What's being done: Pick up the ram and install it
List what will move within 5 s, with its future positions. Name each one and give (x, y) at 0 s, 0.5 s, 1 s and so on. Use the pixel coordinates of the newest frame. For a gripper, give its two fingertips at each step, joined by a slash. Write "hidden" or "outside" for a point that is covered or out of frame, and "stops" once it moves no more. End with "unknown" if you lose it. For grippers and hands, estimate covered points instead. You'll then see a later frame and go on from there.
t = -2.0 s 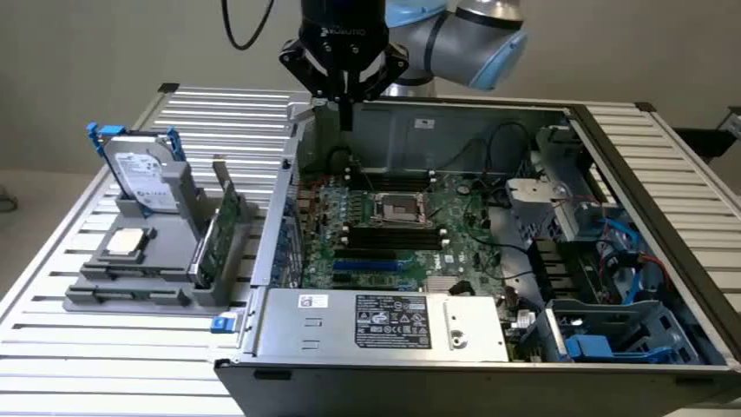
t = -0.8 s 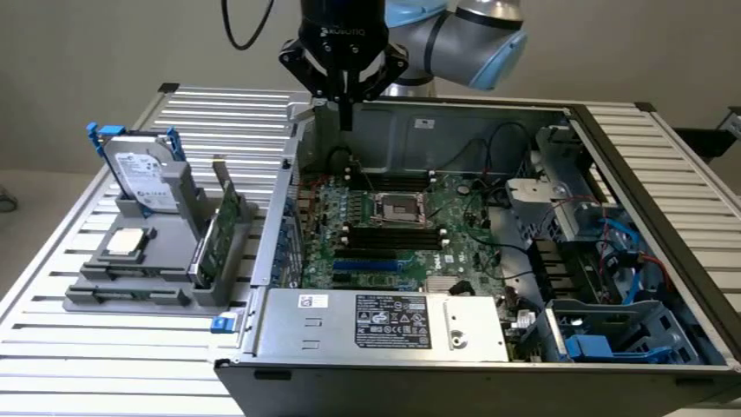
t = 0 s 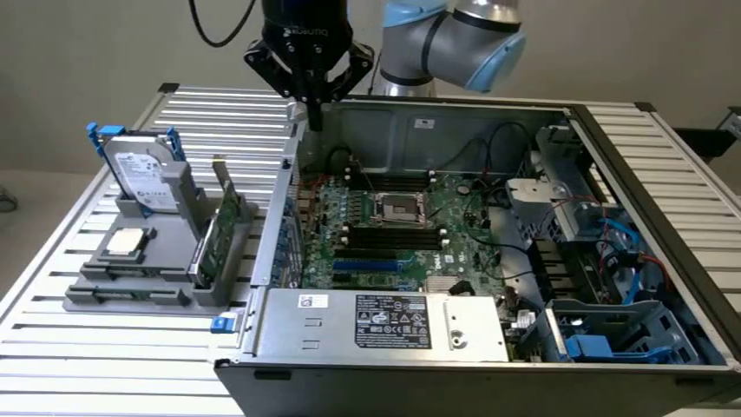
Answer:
gripper: (321, 124)/(320, 124) (301, 124)/(301, 124) (281, 125)/(281, 125) (266, 127)/(265, 127) (251, 131)/(250, 131) (238, 137)/(237, 137) (221, 141)/(220, 141) (203, 144)/(202, 144) (181, 148)/(181, 148) (158, 152)/(158, 152) (135, 157)/(134, 157)

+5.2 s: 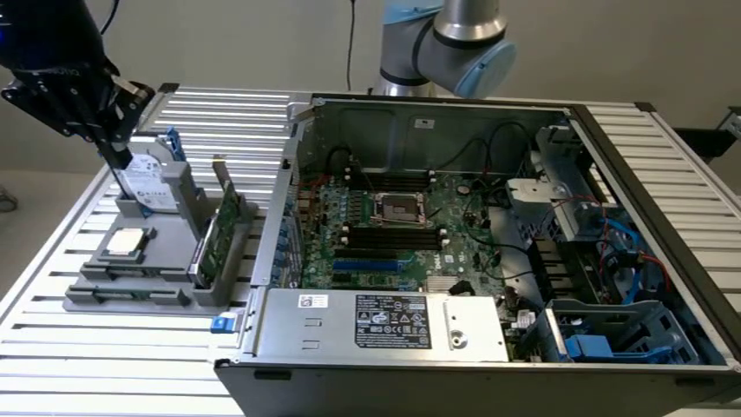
gripper: (126, 160)/(125, 160) (107, 169)/(106, 169) (94, 179)/(93, 179) (93, 182)/(92, 182) (93, 182)/(92, 182) (93, 182)/(92, 182) (93, 182)/(92, 182) (92, 183)/(92, 183) (93, 185)/(92, 185) stops

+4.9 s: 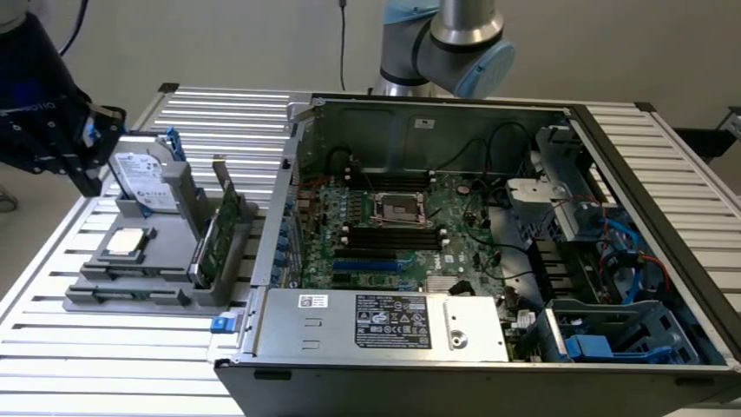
gripper: (93, 189)/(93, 189) (94, 191)/(93, 191) (95, 194)/(94, 194) (96, 197)/(95, 198) (97, 200)/(96, 201) (98, 203)/(97, 204) (99, 206)/(98, 207) (100, 209)/(99, 210) (101, 212)/(101, 213) (102, 215)/(102, 216) (103, 218)/(103, 219)

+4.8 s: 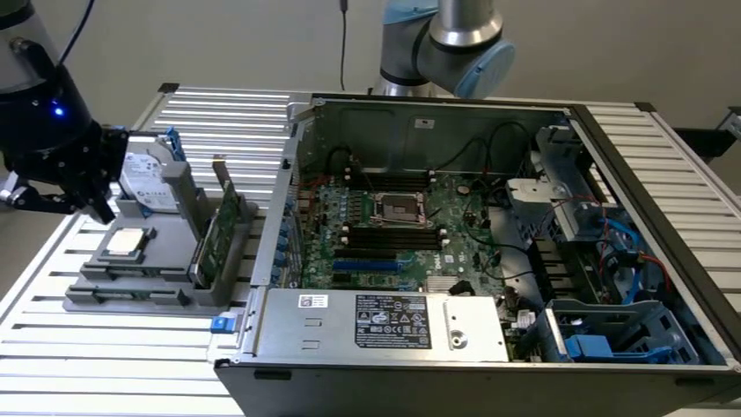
gripper: (103, 217)/(102, 217) (104, 220)/(104, 221) (106, 224)/(106, 224) (108, 227)/(108, 228) (110, 229)/(110, 229) (109, 231)/(108, 232) (111, 230)/(103, 243) (113, 233)/(100, 256) (115, 241)/(102, 264) (117, 248)/(104, 271) (119, 253)/(108, 276)

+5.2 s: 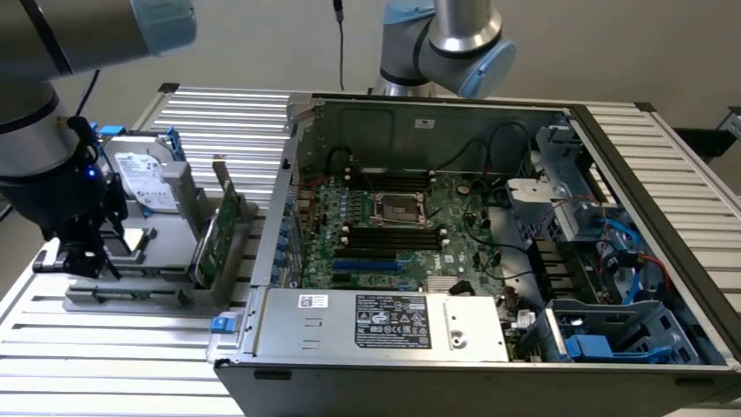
gripper: (120, 255)/(110, 278) (122, 259)/(113, 282) (125, 264)/(116, 286) (127, 268)/(118, 291) (129, 273)/(121, 295) (130, 277)/(122, 299) (130, 281)/(122, 303) (132, 283)/(124, 306) (132, 285)/(123, 306) (129, 294)/(127, 299) (128, 295)/(127, 298)

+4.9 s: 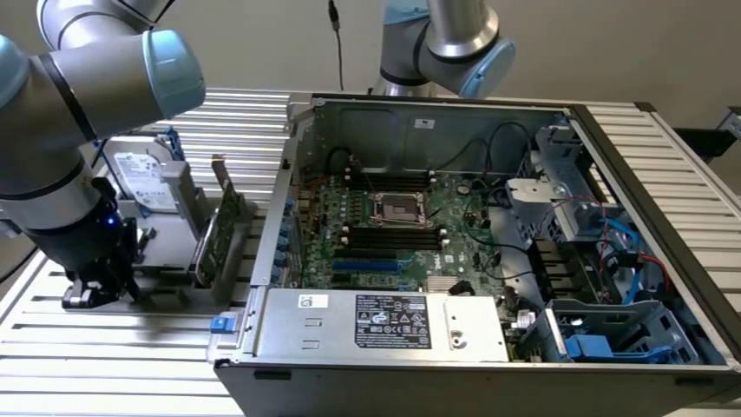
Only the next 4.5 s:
green RAM stick: (125, 295) (125, 295) (122, 291) (118, 283) (116, 273) (114, 264) (116, 255) (122, 244) (128, 232) (132, 225)
gripper: (128, 295)/(127, 298) (128, 295)/(127, 298) (126, 292)/(124, 295) (119, 284)/(117, 287) (112, 275)/(110, 278) (111, 266)/(109, 269) (116, 256)/(115, 259) (123, 245)/(121, 249) (132, 233)/(130, 236) (143, 222)/(142, 225)

